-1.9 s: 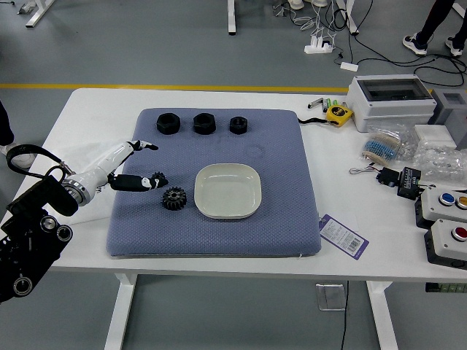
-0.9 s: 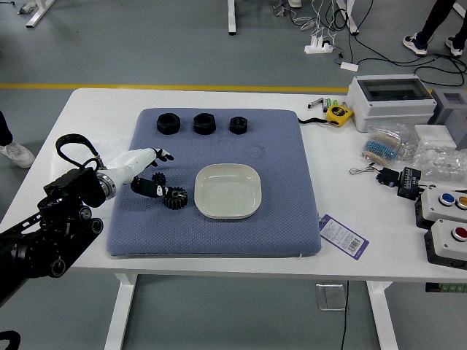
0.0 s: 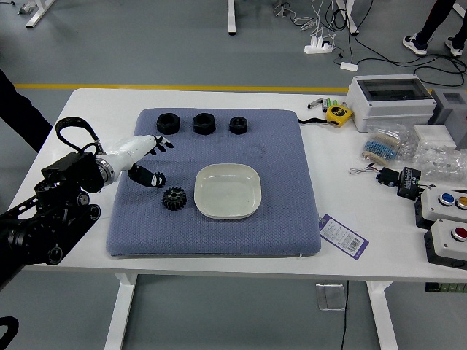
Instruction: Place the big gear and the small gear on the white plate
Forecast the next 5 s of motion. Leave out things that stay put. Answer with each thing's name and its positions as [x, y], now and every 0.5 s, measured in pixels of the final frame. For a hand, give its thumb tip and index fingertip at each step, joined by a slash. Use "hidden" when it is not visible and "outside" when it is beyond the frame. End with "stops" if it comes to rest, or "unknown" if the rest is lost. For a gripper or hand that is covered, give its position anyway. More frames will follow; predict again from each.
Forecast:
small black gear: [158, 179] [158, 179] [158, 179] [158, 179] [158, 179] [158, 182] [164, 168] [178, 157] [213, 172] [215, 186] [213, 192]
white and black robot hand: [163, 182]/[173, 147] [158, 187]/[175, 157] [155, 189]/[173, 162] [154, 190]/[170, 168] [154, 190]/[167, 174] [155, 192]/[166, 180] [160, 179]/[171, 166] [173, 167]/[185, 154] [208, 181]/[220, 168] [209, 194]/[224, 178] [205, 191]/[228, 156]
human hand on the left: outside outside outside outside outside [69, 84]/[66, 90] [75, 94]/[66, 101] [81, 99]/[64, 105] [81, 99]/[64, 106] [77, 99]/[64, 110] [75, 98]/[62, 112]
human hand on the right: outside outside outside outside outside [190, 65]/[195, 66] [185, 67]/[189, 69] [181, 67]/[184, 70] [175, 65]/[178, 68] [149, 57]/[152, 59] [127, 43]/[130, 44]

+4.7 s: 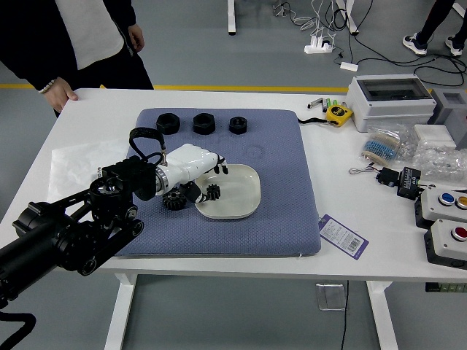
big black gear: [174, 198] [174, 198] [174, 198] [174, 198] [174, 198] [174, 198] [174, 199] [174, 200] [176, 198] [177, 190] [186, 174]
white and black robot hand: [208, 198]/[227, 174] [204, 187]/[228, 144] [176, 195]/[202, 164] [166, 202]/[190, 177] [165, 208]/[186, 182] [169, 212]/[189, 185] [171, 214]/[188, 190] [172, 215]/[186, 193] [174, 213]/[187, 191] [174, 204]/[187, 182] [185, 189]/[196, 167]
human hand on the left: [76, 99]/[63, 112] [74, 98]/[62, 112] [34, 71]/[27, 72] [11, 61]/[4, 63] [4, 77]/[1, 77] outside outside outside outside outside outside
human hand on the right: [135, 50]/[139, 51] [121, 38]/[125, 40] outside outside outside outside outside outside outside outside outside

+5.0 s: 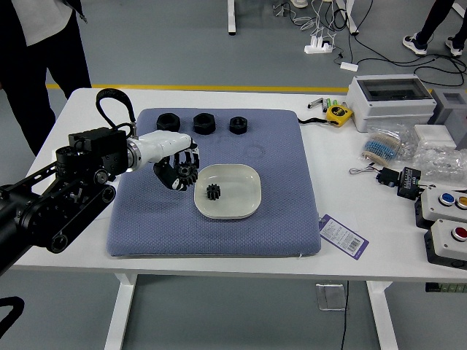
big black gear: [186, 174] [219, 177] [234, 183] [238, 193] stops
white and black robot hand: [185, 189]/[196, 167] [217, 192]/[229, 169] [233, 198]/[244, 176] [233, 200]/[245, 174] [236, 195]/[252, 152] [220, 147]/[211, 111] [161, 141]/[160, 117] [126, 143]/[128, 125] [120, 152]/[122, 135] [118, 167]/[125, 143] [121, 168]/[128, 147]

